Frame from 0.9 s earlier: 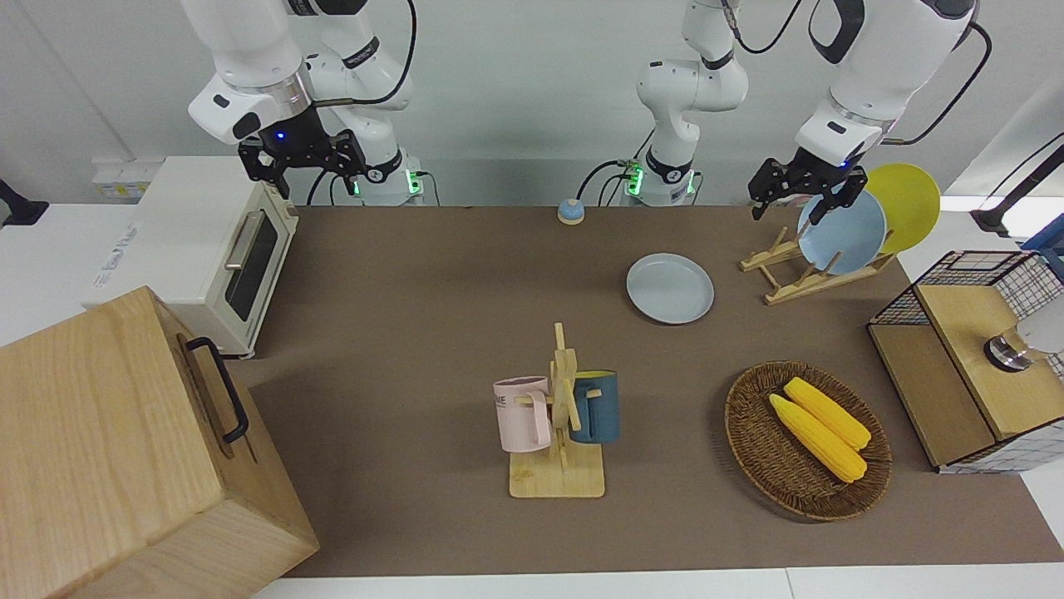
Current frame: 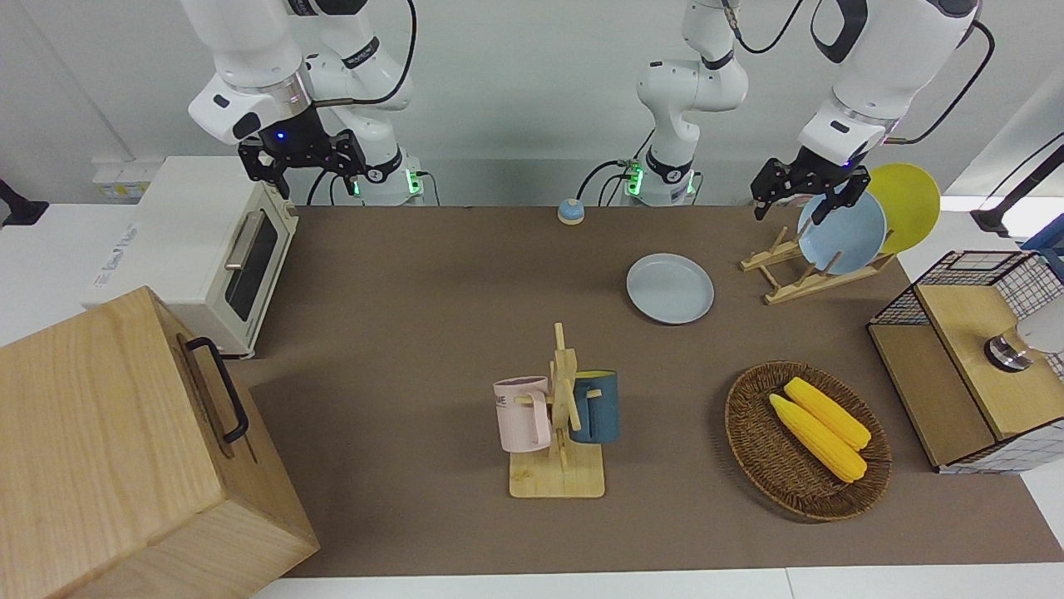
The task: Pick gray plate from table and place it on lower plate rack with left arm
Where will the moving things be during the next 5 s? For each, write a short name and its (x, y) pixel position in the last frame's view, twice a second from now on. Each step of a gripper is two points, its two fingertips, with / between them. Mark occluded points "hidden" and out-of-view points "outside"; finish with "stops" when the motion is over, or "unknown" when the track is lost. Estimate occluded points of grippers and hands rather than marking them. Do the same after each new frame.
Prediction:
gray plate: (670, 288) (670, 288) (670, 288) (670, 288) (670, 288) (670, 288) (670, 288) (672, 288) (677, 287) (685, 285) (690, 278)
robot's left gripper: (760, 217)/(813, 221) (752, 219)/(802, 222) (736, 242)/(783, 244) (722, 261)/(765, 258) (705, 272)/(745, 269) (697, 276)/(736, 274) (694, 283)/(731, 280) (708, 286)/(713, 286) (712, 287)/(713, 287) (725, 278)/(727, 278) (742, 258)/(743, 258)

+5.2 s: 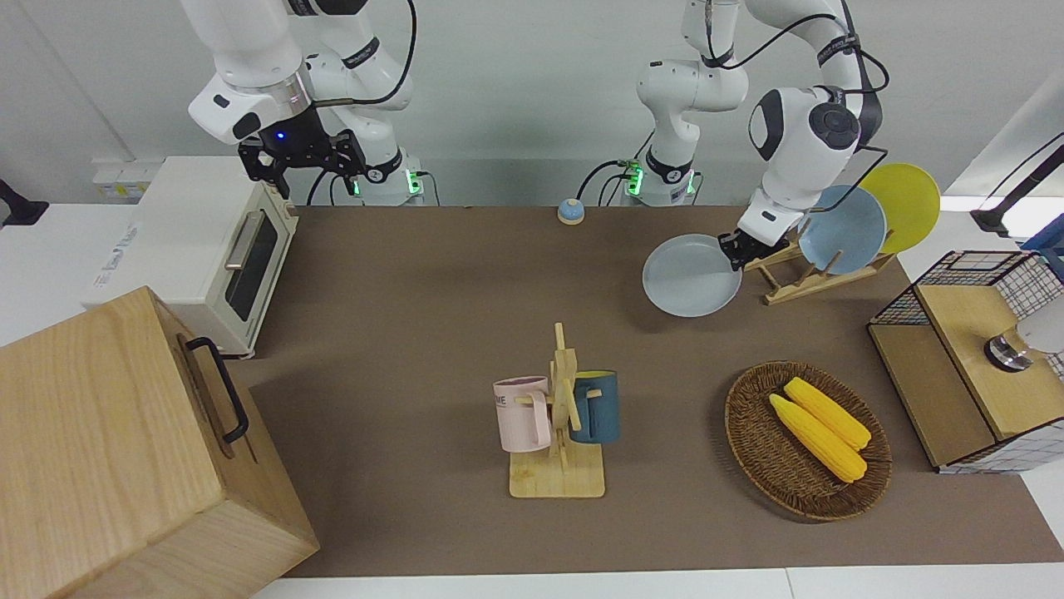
gray plate: (692, 275) (717, 256) (780, 240) (806, 234) (811, 232) (808, 237) (796, 249) stops
robot's left gripper: (746, 252)/(747, 252) (780, 236)/(782, 236) (831, 216)/(832, 215) (853, 202)/(855, 201) (850, 203)/(852, 202) (837, 209)/(839, 208) (826, 221)/(829, 220) (809, 229)/(843, 212) (793, 228)/(829, 214) (780, 225)/(818, 217) (767, 219)/(817, 214)

